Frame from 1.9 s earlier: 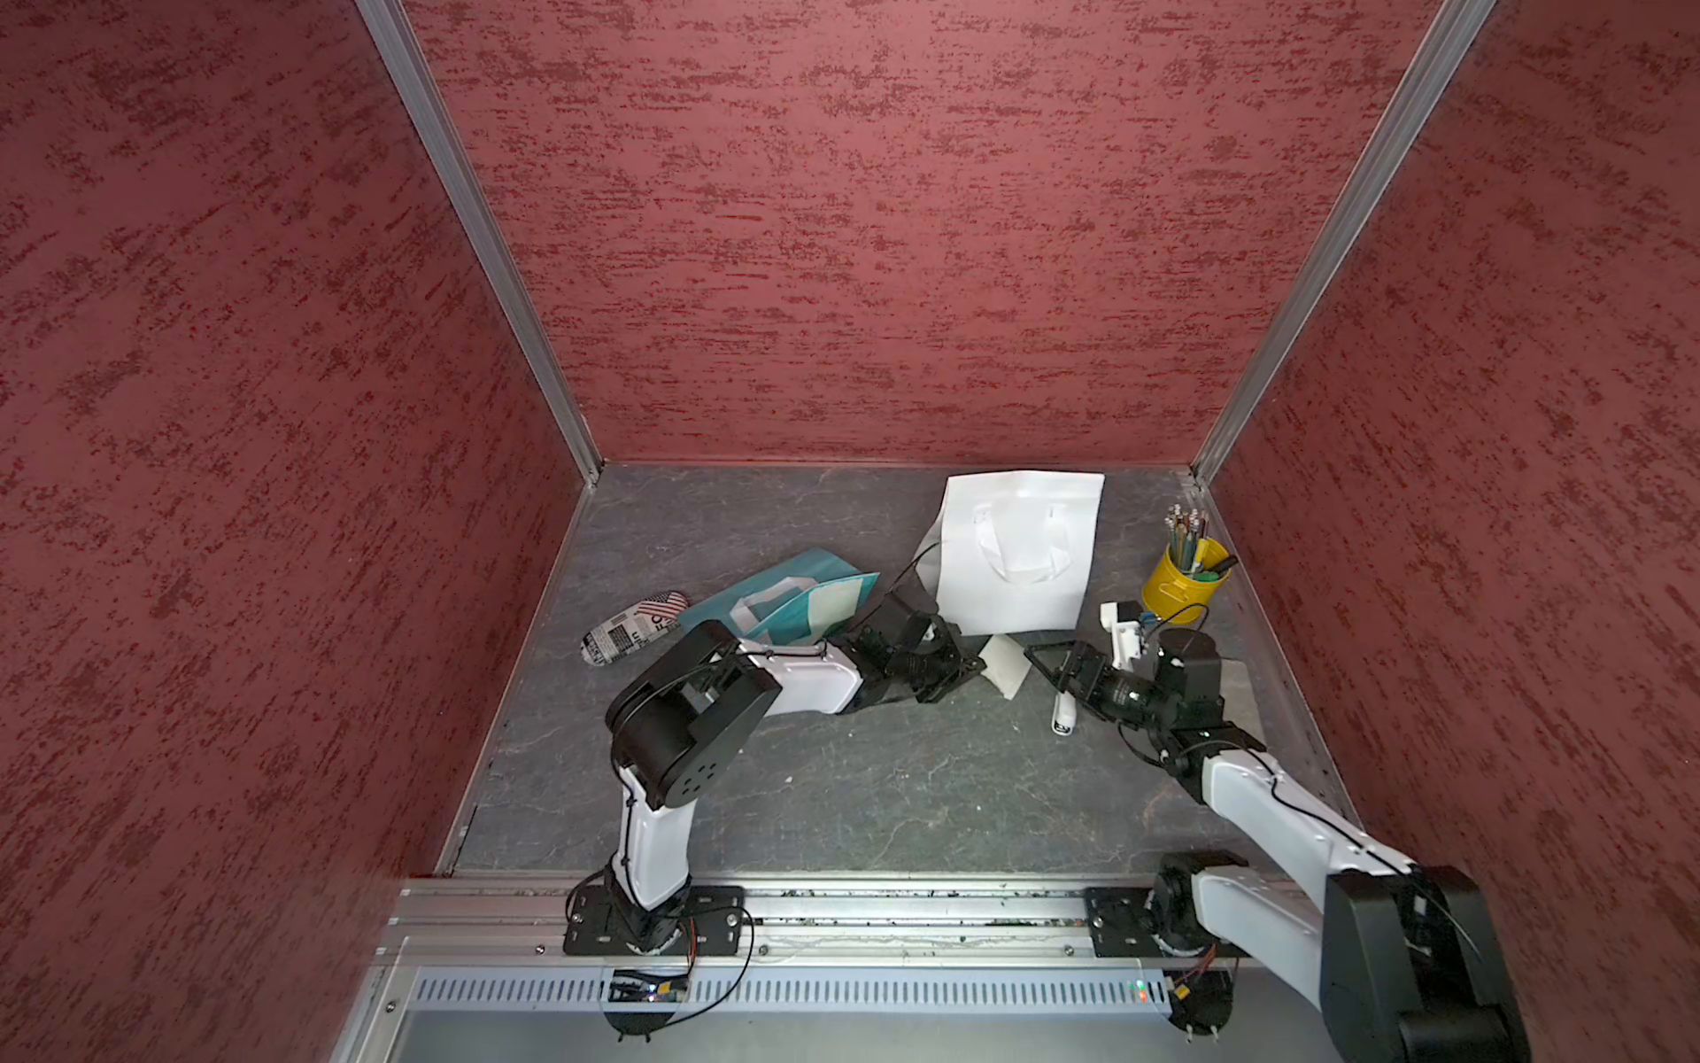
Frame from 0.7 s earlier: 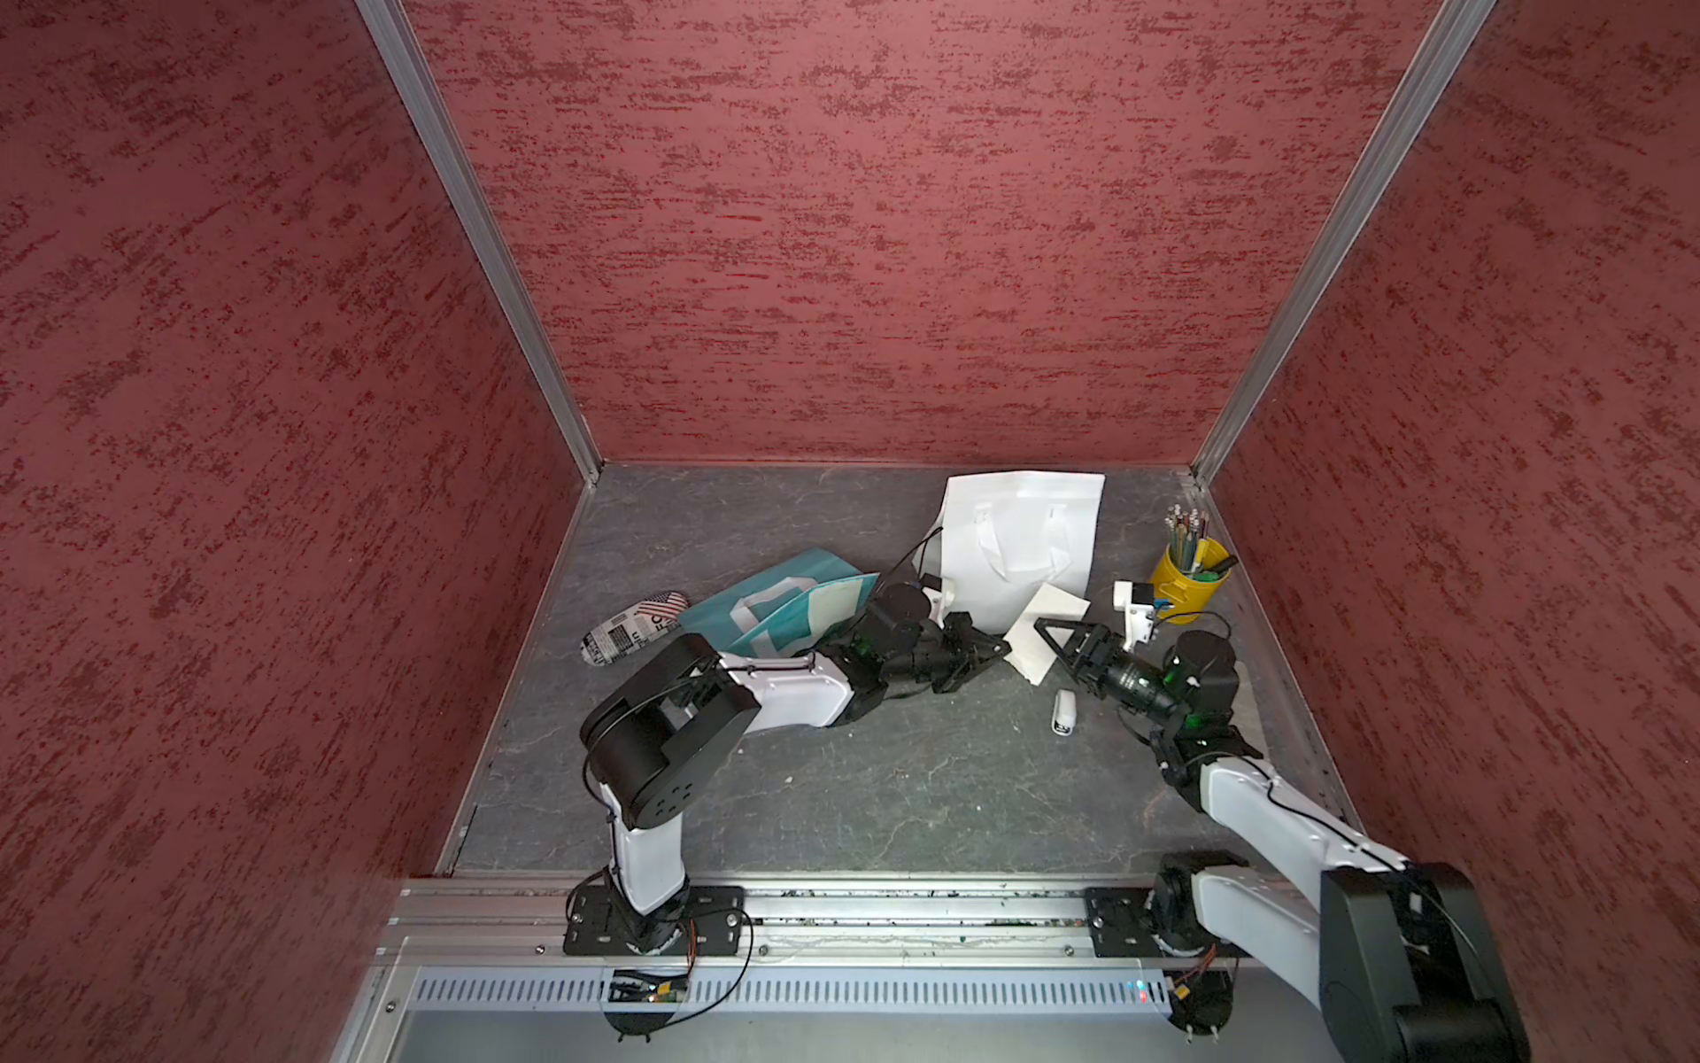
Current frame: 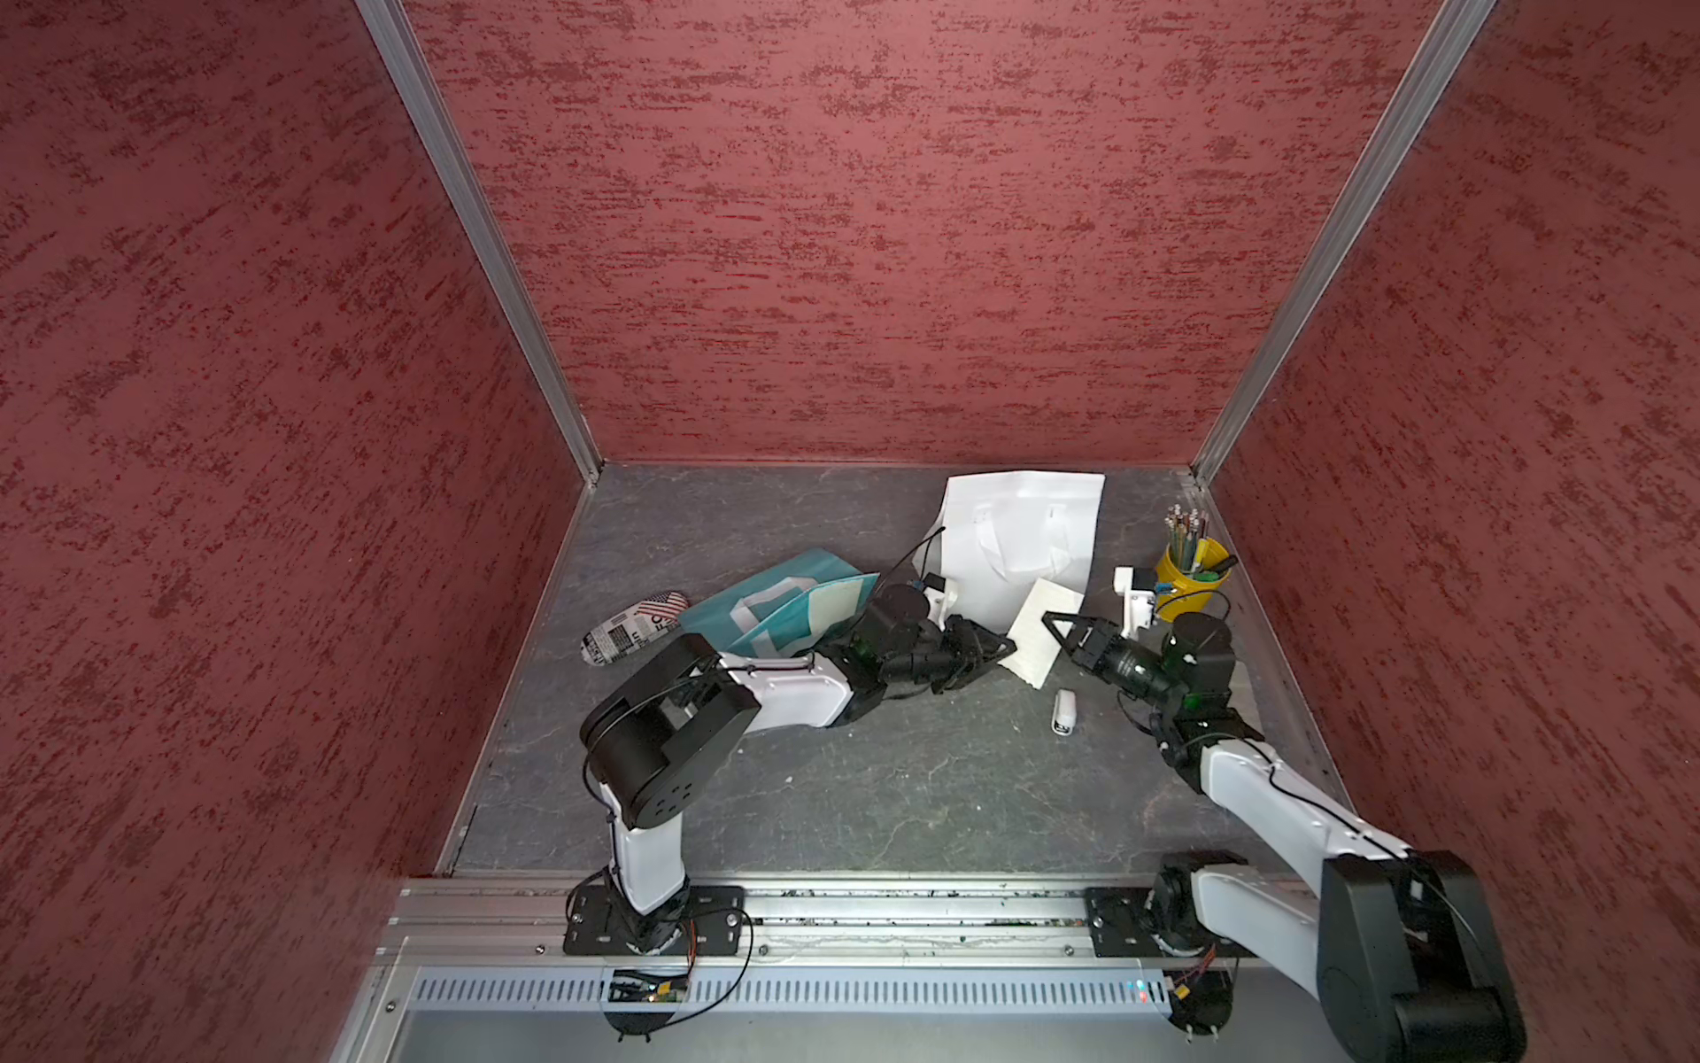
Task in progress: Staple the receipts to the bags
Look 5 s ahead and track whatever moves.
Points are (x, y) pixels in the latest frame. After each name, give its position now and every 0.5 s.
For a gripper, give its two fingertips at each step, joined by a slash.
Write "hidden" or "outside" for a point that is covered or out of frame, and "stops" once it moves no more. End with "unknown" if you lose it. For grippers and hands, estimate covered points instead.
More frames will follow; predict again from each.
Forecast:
cream paper receipt: (1041, 632) (1044, 604) (1025, 555) (1005, 543) (982, 538) (976, 537) (975, 536) (975, 531) (975, 530) (978, 543) (977, 553)
robot's left gripper: (1006, 656)/(1015, 647) (1005, 554)/(1054, 559) (935, 436)/(980, 465) (949, 470)/(973, 500) (951, 491)/(966, 509) (955, 494)/(963, 504) (960, 495)/(965, 502) (963, 498)/(963, 499) (962, 497)/(963, 498) (972, 515)/(973, 516) (966, 521)/(967, 521)
robot's right gripper: (1044, 616)/(1044, 616) (1050, 588)/(1050, 587) (1028, 539)/(1029, 539) (1007, 528)/(1008, 527) (985, 522)/(985, 522) (983, 519)/(983, 518) (981, 518)/(981, 517) (981, 516)/(982, 515) (1000, 522)/(1021, 513) (1053, 640)/(1091, 653) (1049, 692)/(1084, 703)

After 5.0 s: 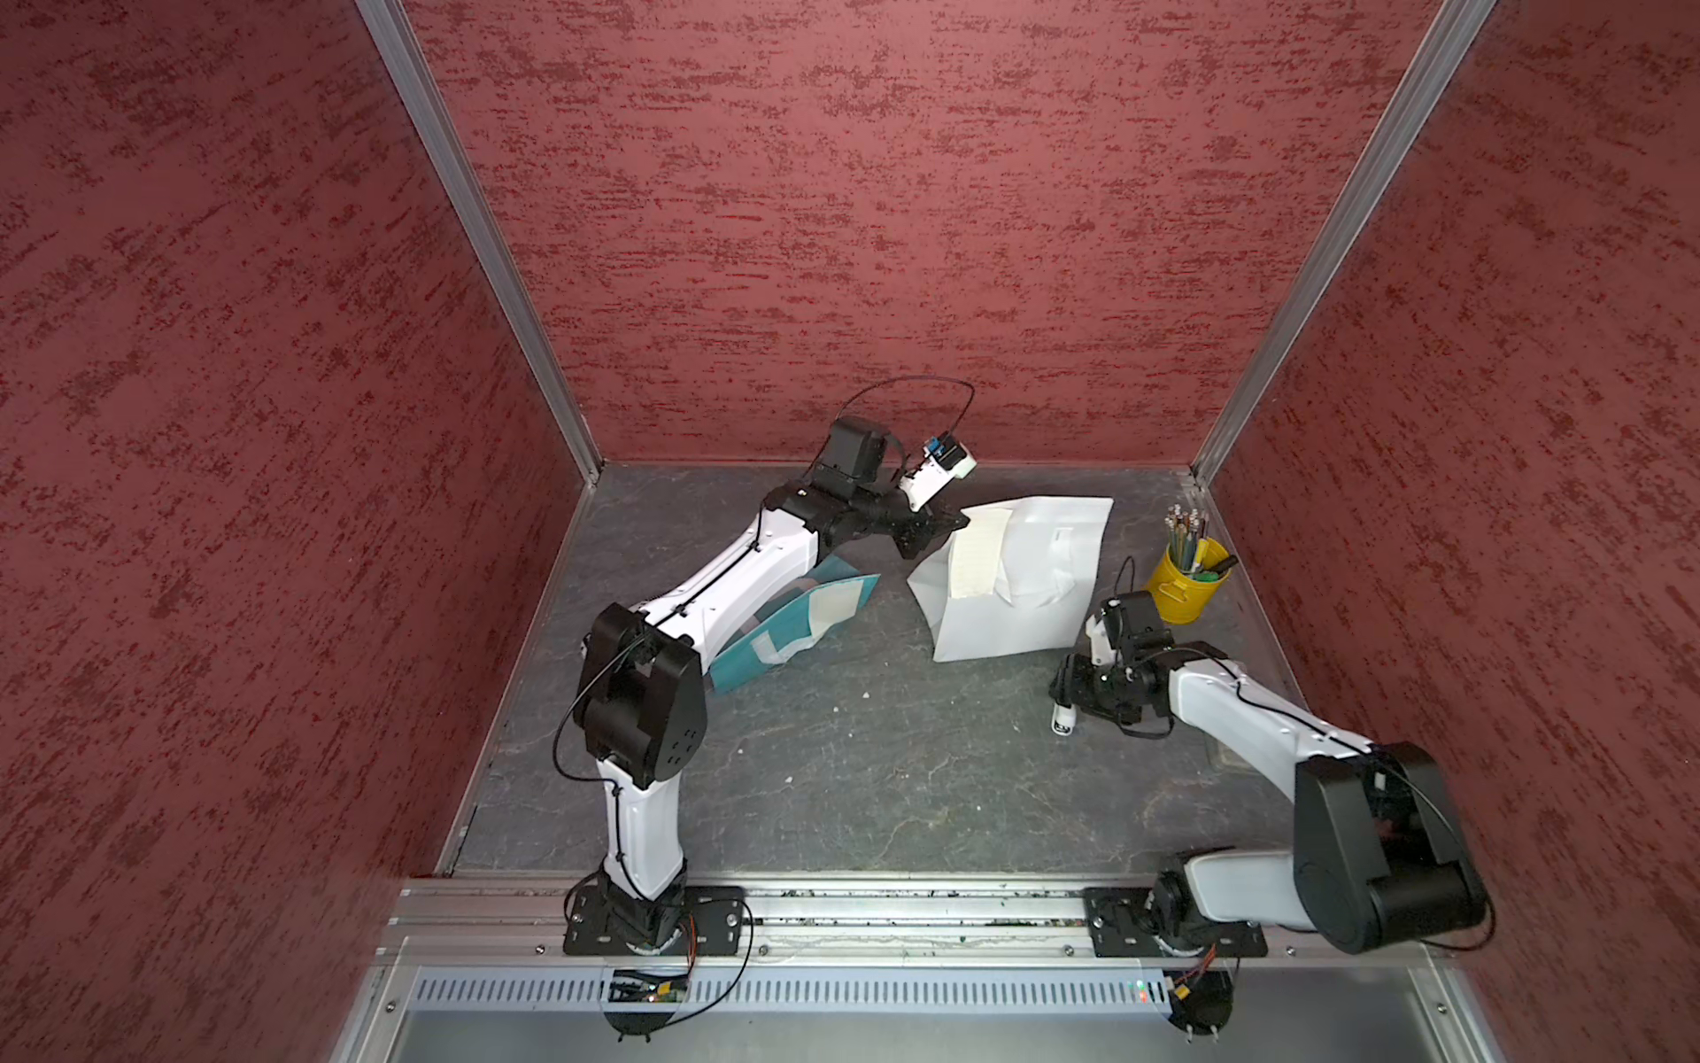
small white stapler: (1062, 712) (1062, 712) (1064, 712) (1062, 652) (1042, 547) (1008, 499) (992, 494) (989, 497) (987, 501) stops
robot's right gripper: (1049, 692)/(1084, 703) (1049, 697)/(1076, 703) (1053, 698)/(1069, 701) (1053, 671)/(1066, 673) (1066, 502)/(1078, 504) (1000, 484)/(1010, 484) (987, 474)/(1000, 475) (986, 482)/(999, 483) (983, 488)/(996, 488) (981, 493)/(994, 493) (972, 499)/(994, 499)

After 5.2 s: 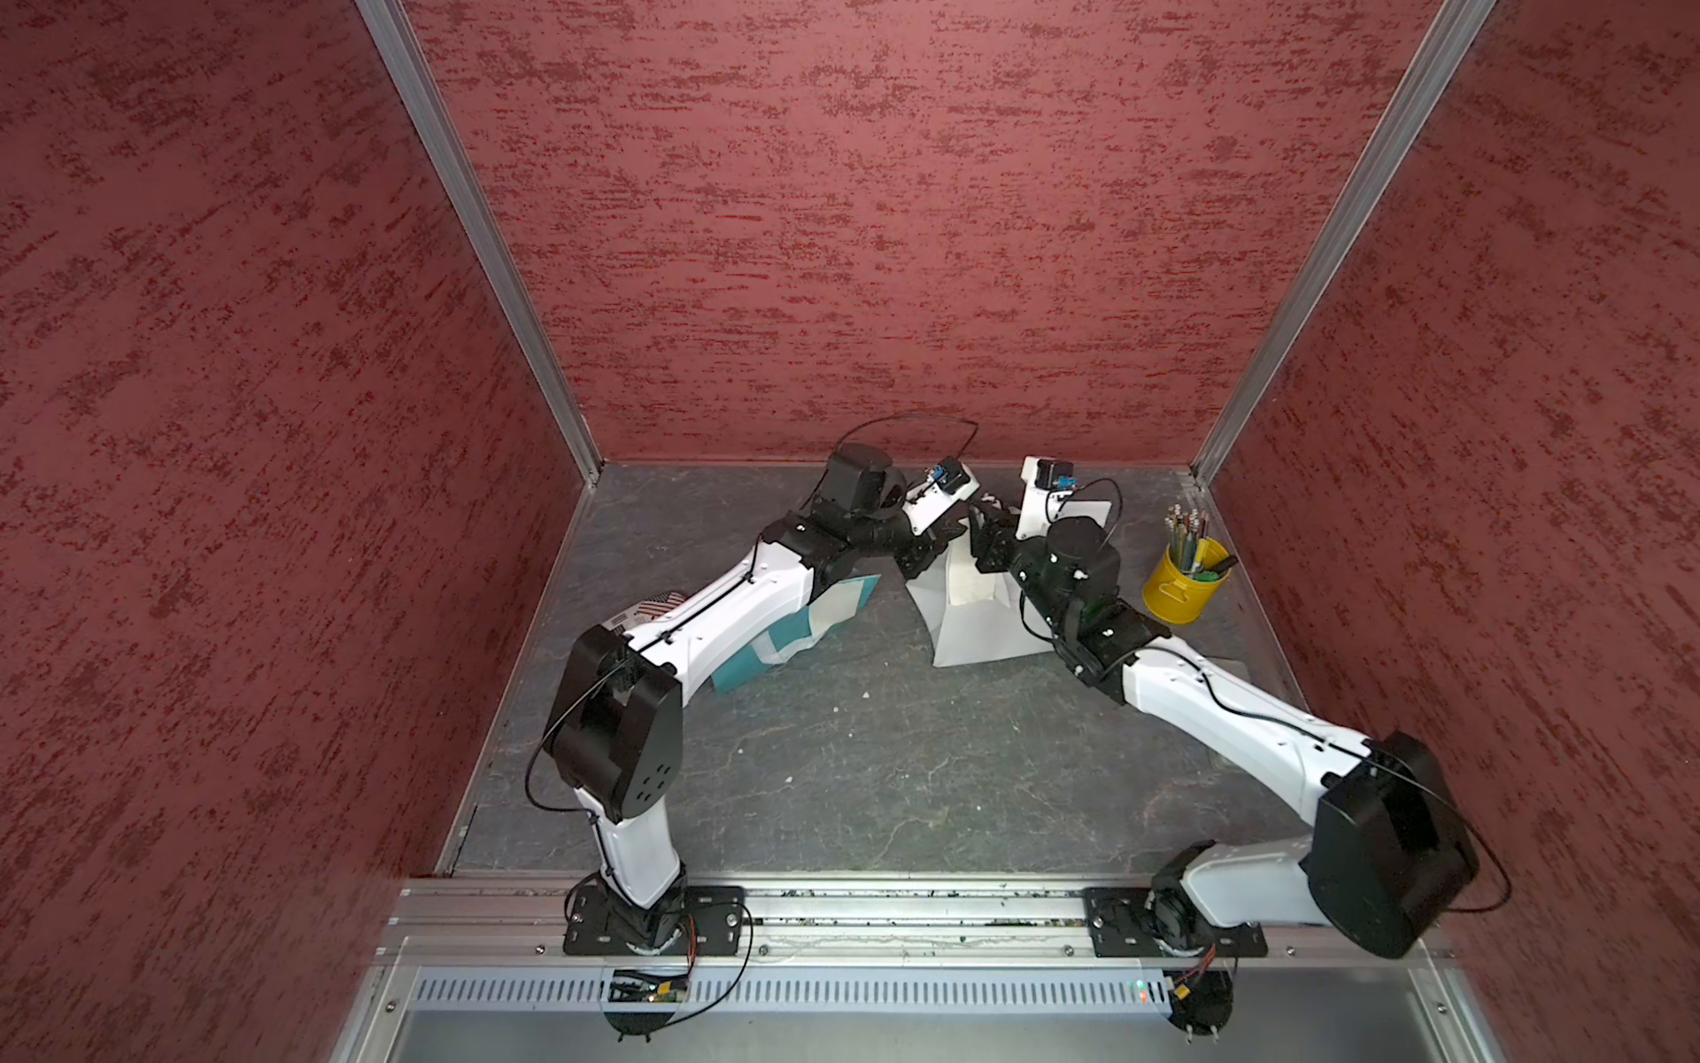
robot's right gripper: (967, 501)/(996, 500) (991, 494)/(1054, 469) (988, 524)/(1011, 459) (980, 571)/(984, 507) (969, 578)/(969, 518) (965, 570)/(966, 539) (964, 562)/(964, 543) (979, 550)/(1006, 506) (964, 535)/(992, 523) (965, 532)/(976, 528) (990, 501)/(1002, 498)

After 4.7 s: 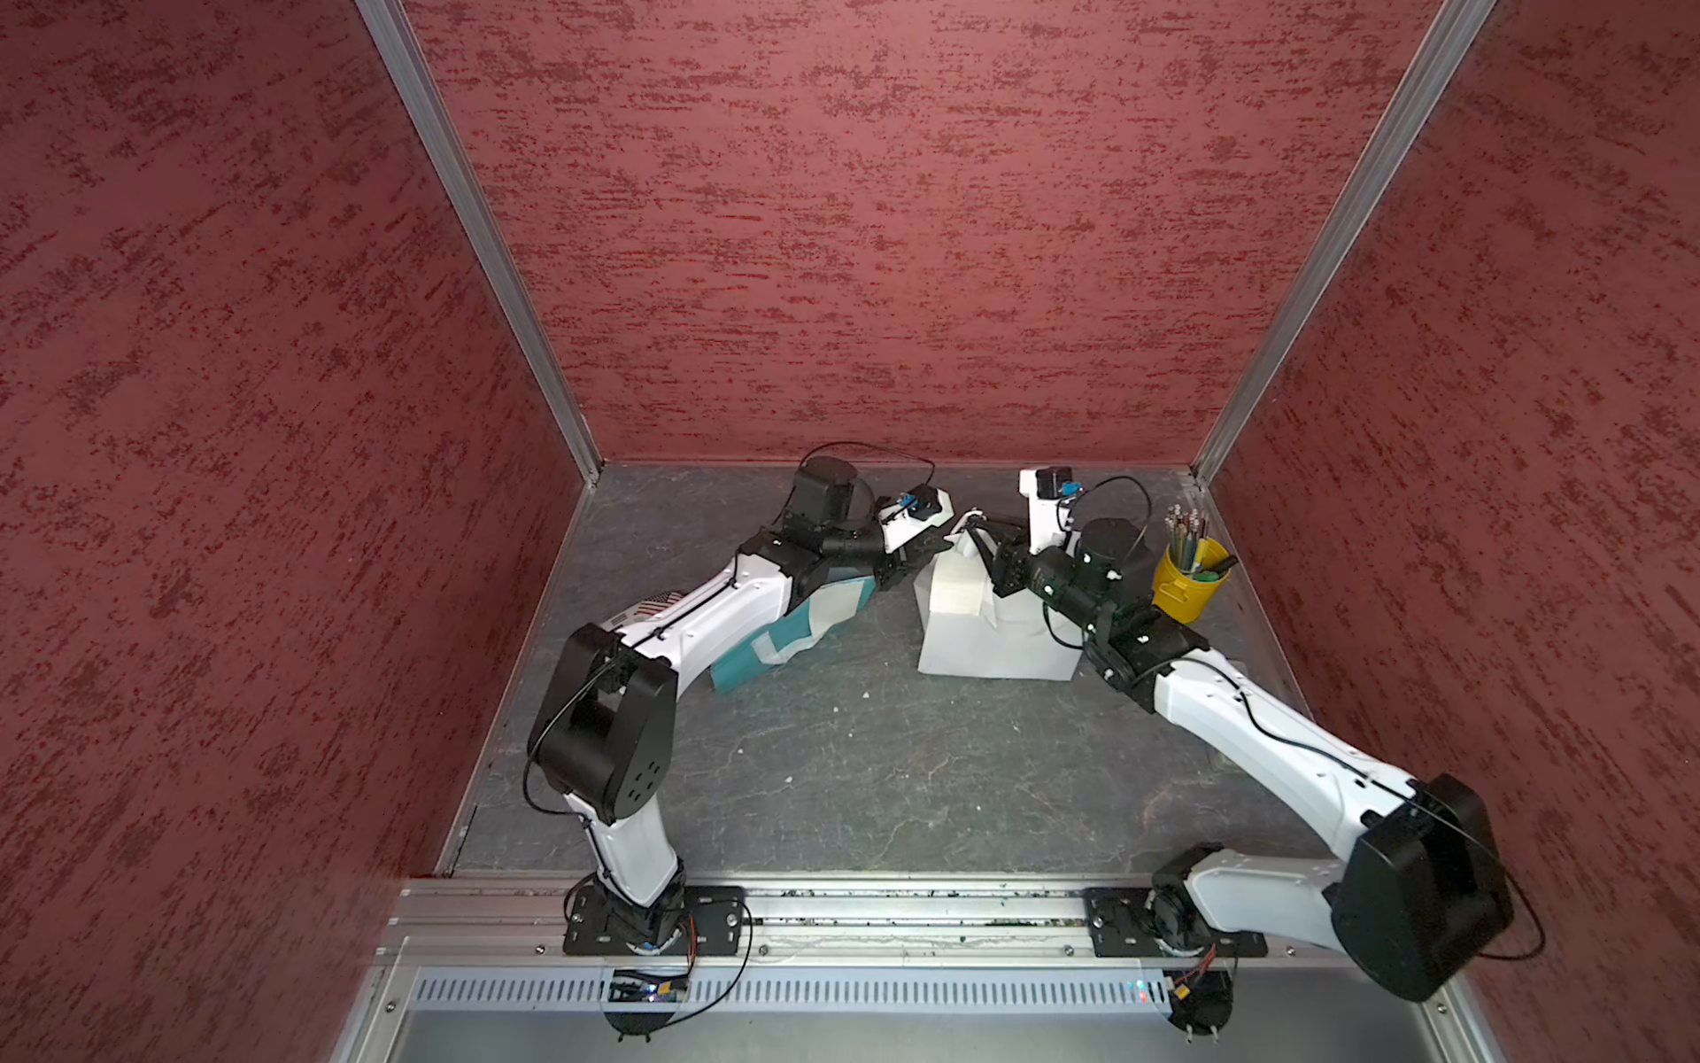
white paper bag: (1004, 601) (1004, 597) (1006, 587) (1001, 574) (996, 566) stops
cream paper receipt: (959, 571) (959, 568) (957, 557) (953, 548) (951, 541) (951, 539) stops
small white stapler: (970, 529) (1011, 540) (1021, 649) (1014, 719) (1007, 744) (1002, 723) stops
robot's left gripper: (951, 544)/(952, 545) (949, 538)/(949, 539) (946, 525)/(946, 526) (942, 513)/(943, 514) (940, 511)/(940, 512) (940, 507)/(942, 510) (938, 502)/(944, 512) (925, 465)/(960, 520) (843, 350)/(910, 404) (594, 494)/(682, 494) (599, 635)/(670, 615)
robot's right gripper: (968, 524)/(979, 520) (1017, 496)/(1030, 493) (1021, 630)/(1033, 630) (1003, 730)/(1015, 732) (994, 722)/(1006, 725) (989, 703)/(1008, 706) (989, 661)/(1023, 666) (1018, 583)/(1077, 584) (1071, 513)/(1143, 516) (1165, 501)/(1238, 527) (1182, 545)/(1257, 570)

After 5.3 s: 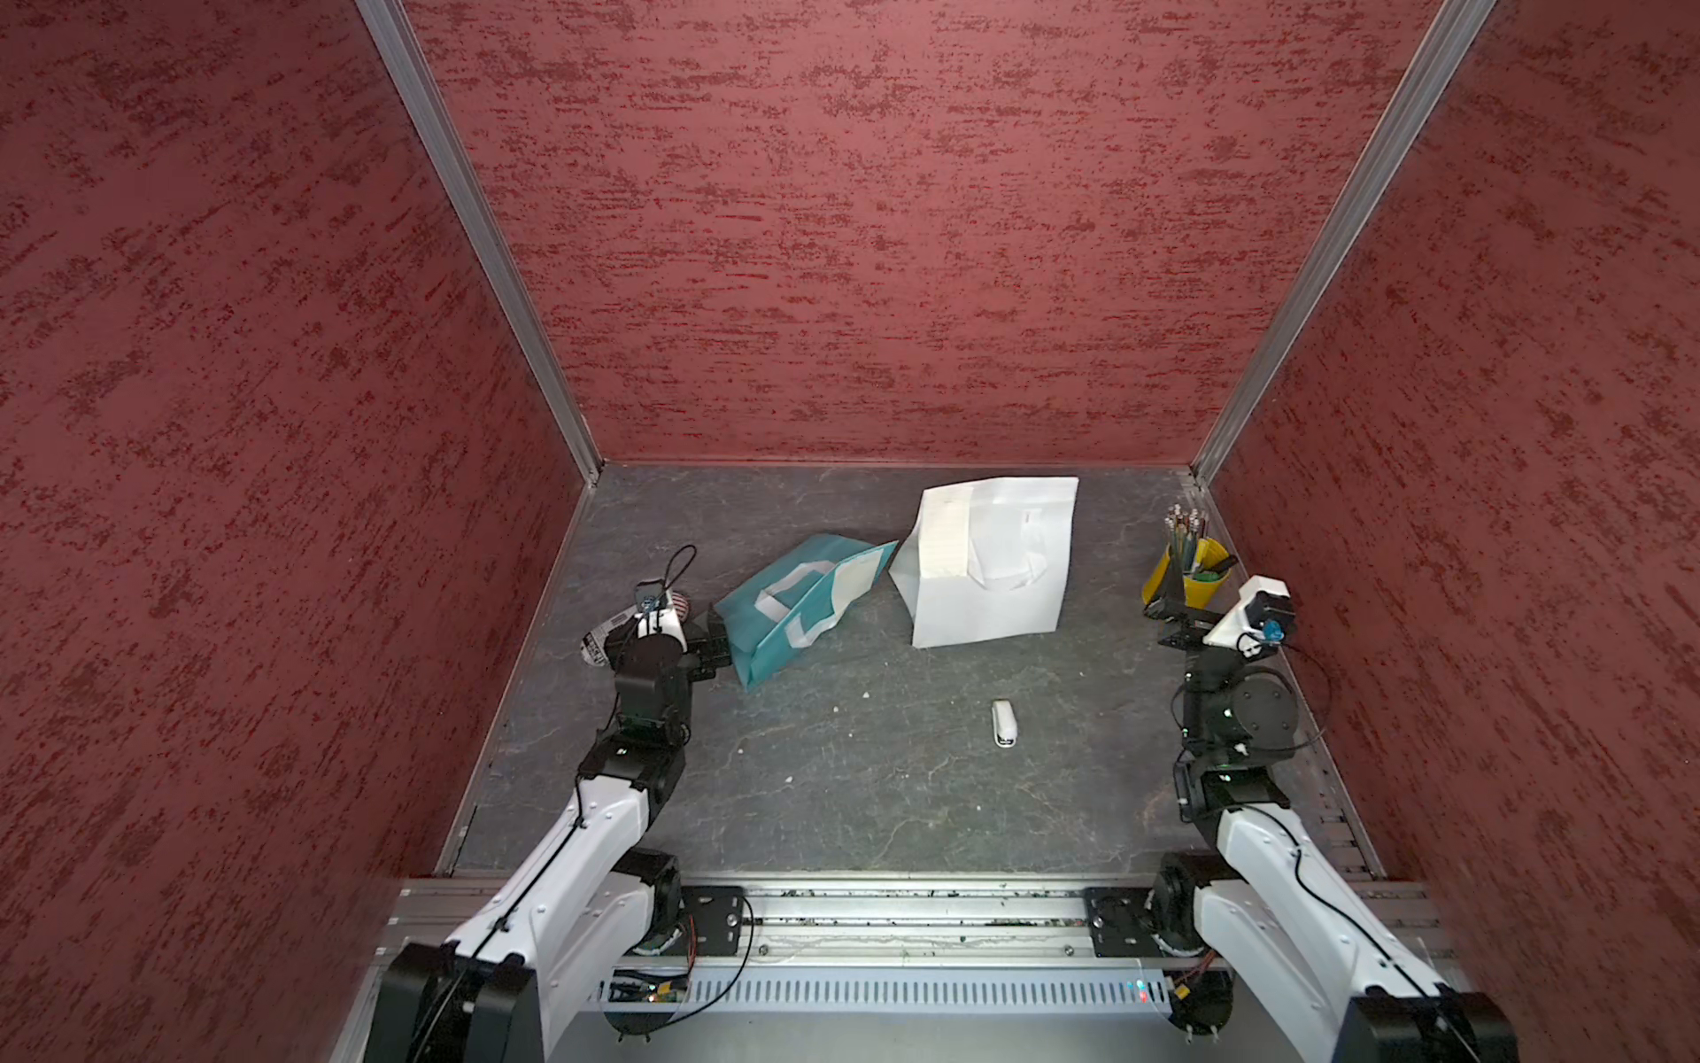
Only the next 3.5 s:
robot's left gripper: (637, 619)/(708, 608) (614, 623)/(683, 599) (600, 641)/(667, 612) (603, 635)/(672, 610) (624, 616)/(688, 594) (639, 607)/(701, 593) (646, 600)/(708, 588) (649, 597)/(711, 587)
robot's right gripper: (1175, 556)/(1254, 574) (1171, 559)/(1251, 576) (1155, 565)/(1228, 583) (1145, 568)/(1216, 586) (1143, 588)/(1211, 610) (1119, 599)/(1186, 612) (1108, 587)/(1175, 595) (1129, 584)/(1195, 601)

